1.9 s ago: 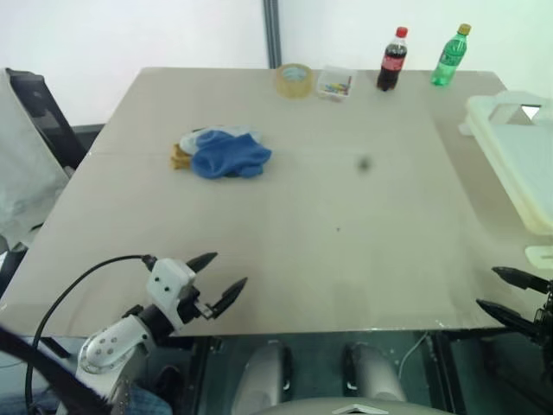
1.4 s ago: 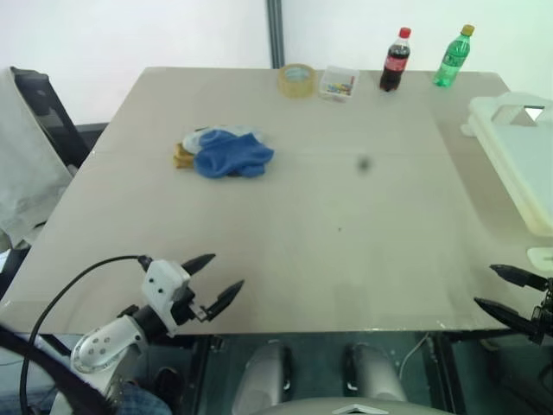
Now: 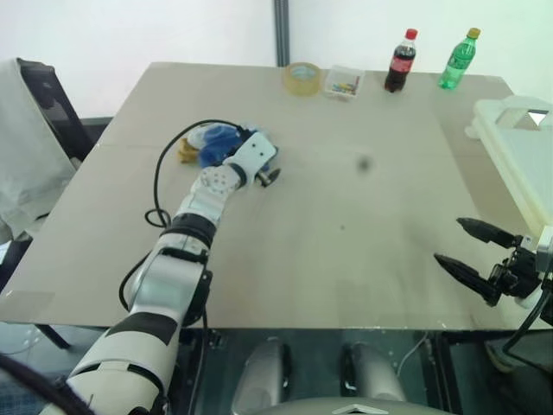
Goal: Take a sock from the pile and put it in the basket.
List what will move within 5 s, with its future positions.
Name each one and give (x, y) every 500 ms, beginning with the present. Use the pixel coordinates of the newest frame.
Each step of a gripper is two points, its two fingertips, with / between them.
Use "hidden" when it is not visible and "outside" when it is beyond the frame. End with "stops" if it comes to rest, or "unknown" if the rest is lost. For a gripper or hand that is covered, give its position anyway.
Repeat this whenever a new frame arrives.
blue sock: (234, 156) (234, 156) (237, 156) (254, 166) (292, 191) (329, 216) (337, 220) stops
blue sock: (236, 150) (236, 150) (236, 150) (236, 150) (236, 150) (236, 150) (237, 149) (240, 149) (242, 148) (243, 148) (275, 152)
left gripper: (257, 149)/(280, 169) (252, 150)/(272, 163) (253, 154)/(263, 161) (274, 168)/(278, 171) (316, 196)/(320, 199) (359, 224)/(362, 228) (341, 215)/(348, 220) (298, 189)/(311, 198) (255, 164)/(274, 176) (253, 163)/(261, 167) (296, 154)/(300, 156)
right gripper: (456, 219)/(434, 254) (457, 222)/(434, 257) (458, 224)/(435, 260) (461, 227)/(437, 262) (466, 228)/(440, 263) (471, 230)/(443, 263) (468, 227)/(440, 260) (462, 222)/(436, 256) (457, 218)/(431, 252) stops

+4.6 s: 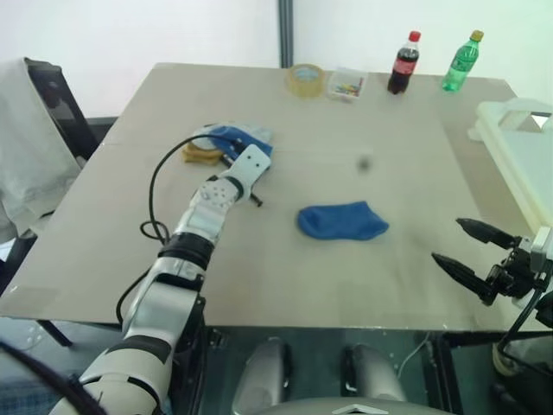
blue sock: (243, 148) (283, 153) (321, 164) (314, 167) (315, 165) (316, 164) (316, 163) (316, 163) (316, 163) (317, 171) (333, 212)
left gripper: (255, 163)/(259, 166) (307, 151)/(310, 154) (341, 168)/(361, 176) (287, 134)/(308, 138) (275, 150)/(295, 156) (274, 157)/(294, 164) (274, 162)/(294, 169) (276, 163)/(288, 168) (281, 166)/(283, 169) (276, 175)/(277, 178) (301, 211)/(303, 214)
right gripper: (455, 219)/(431, 253) (457, 220)/(433, 253) (461, 222)/(435, 256) (433, 190)/(403, 209) (388, 180)/(365, 192) (362, 173)/(347, 181) (347, 174)/(340, 176) (347, 171)/(344, 174) (348, 171)/(346, 174) (353, 170)/(351, 173) (361, 209)/(359, 213)

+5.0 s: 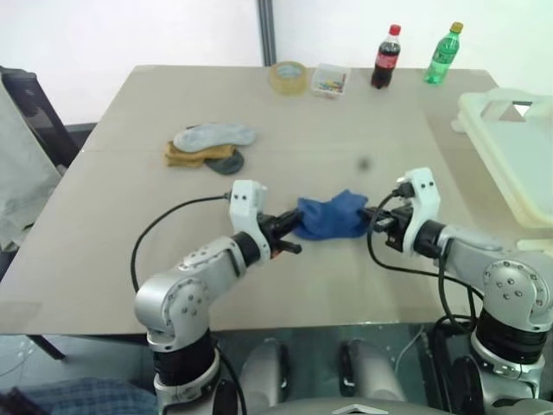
blue sock: (332, 220) (332, 220) (332, 220) (332, 220) (332, 220) (332, 220) (332, 221) (331, 221) (337, 222) (343, 219) (351, 217)
blue sock: (333, 212) (334, 212) (335, 217) (339, 214) (338, 217) (336, 218) (333, 220) (331, 221) (337, 221) (342, 218) (351, 215)
left gripper: (301, 211)/(303, 214) (294, 212)/(296, 215) (304, 221)/(307, 225) (298, 212)/(301, 215) (299, 218)/(301, 221) (299, 221)/(301, 225) (294, 224)/(301, 228) (286, 222)/(307, 226) (317, 214)/(323, 218) (329, 201)/(332, 205) (347, 197)/(349, 201)
right gripper: (361, 209)/(359, 213) (370, 207)/(367, 210) (375, 213)/(372, 216) (377, 210)/(374, 214) (380, 215)/(377, 218) (387, 207)/(372, 213) (359, 216)/(347, 226) (356, 219)/(346, 228) stops

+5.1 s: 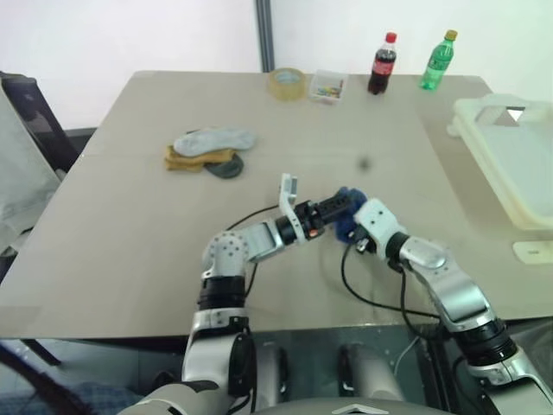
blue sock: (353, 216) (353, 215) (361, 218) (365, 223) (365, 225) (365, 226) (374, 216) (396, 191) (435, 158) (524, 137) (536, 164)
blue sock: (353, 214) (353, 214) (361, 217) (365, 222) (365, 224) (365, 225) (374, 215) (396, 190) (435, 157) (524, 136) (536, 163)
left gripper: (352, 197)/(354, 201) (362, 198)/(363, 202) (365, 204)/(367, 209) (366, 210)/(368, 214) (366, 211)/(368, 216) (366, 213)/(368, 218) (347, 204)/(359, 214) (342, 186)/(363, 208) (362, 172)/(384, 201) (372, 169)/(394, 199) (377, 163)/(400, 192)
right gripper: (354, 223)/(347, 233) (355, 227)/(346, 237) (379, 217)/(366, 232) (393, 211)/(378, 229) (383, 221)/(374, 233) (374, 232)/(370, 238) (381, 224)/(378, 228) (402, 202)/(400, 205) (438, 170)/(435, 173) (528, 148)/(525, 151) (539, 160)/(537, 172)

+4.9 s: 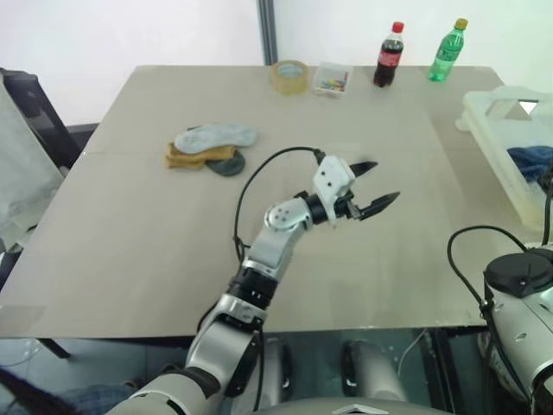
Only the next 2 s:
left gripper: (378, 163)/(400, 192) (376, 163)/(398, 192) (369, 166)/(391, 195) (364, 178)/(386, 206) (359, 187)/(379, 216)
right gripper: (544, 175)/(540, 179) (519, 100)/(525, 145) (445, 234)/(416, 237) (446, 256)/(421, 278) (445, 265)/(423, 293)

